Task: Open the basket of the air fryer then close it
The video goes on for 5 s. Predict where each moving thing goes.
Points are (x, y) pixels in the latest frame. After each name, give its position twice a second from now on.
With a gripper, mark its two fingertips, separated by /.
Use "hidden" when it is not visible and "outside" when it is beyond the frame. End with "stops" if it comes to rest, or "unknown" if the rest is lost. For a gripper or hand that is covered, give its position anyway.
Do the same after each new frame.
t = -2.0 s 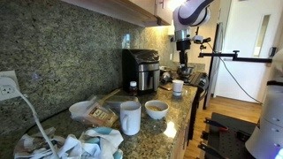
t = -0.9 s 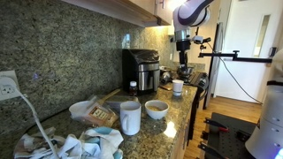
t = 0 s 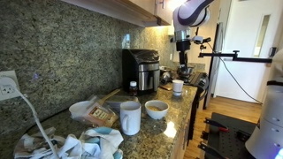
gripper: (185, 69)/(183, 71) (185, 69)/(183, 71) (185, 69)/(183, 71) (185, 69)/(183, 71) (184, 69)/(183, 71) (176, 73)/(172, 74) (171, 76)/(166, 78) (165, 73)/(159, 75) (166, 76)/(159, 77) (168, 78)/(160, 79) (165, 77)/(158, 78)

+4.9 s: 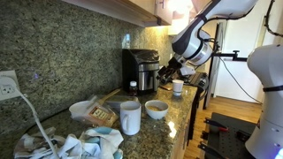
gripper: (166, 78)/(158, 79) (165, 77)/(158, 78) (167, 76)/(160, 77) (165, 77)/(158, 77) (160, 76)/(153, 76) (155, 79)/(148, 79) (155, 83)/(147, 83) (155, 81)/(147, 82) (155, 78)/(148, 79) (155, 79)/(149, 80) (155, 80)/(152, 80)

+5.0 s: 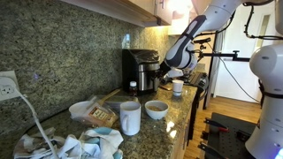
air fryer basket: (148, 82) (148, 82) (149, 83) (151, 84) (152, 84) (153, 85) (153, 85) (152, 85) (152, 84) (151, 84) (149, 83)
gripper: (155, 80)/(152, 80) (156, 80)/(152, 81) (158, 81)/(155, 82) (161, 83)/(158, 84) (163, 84)/(160, 85) (164, 85)/(161, 86) (164, 85)/(161, 86) (164, 85)/(161, 86) (164, 85)/(161, 86) (161, 83)/(157, 83) (157, 80)/(153, 80)

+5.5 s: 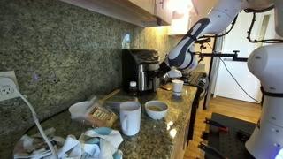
gripper: (154, 80)/(151, 80) (153, 79)/(149, 79) (154, 79)/(147, 79) (154, 82)/(147, 82) (156, 82)/(149, 83) (158, 82)/(152, 84) (157, 83)/(151, 85) (157, 83)/(151, 85) (156, 76)/(151, 78) (161, 67)/(156, 70) (164, 64)/(159, 66)

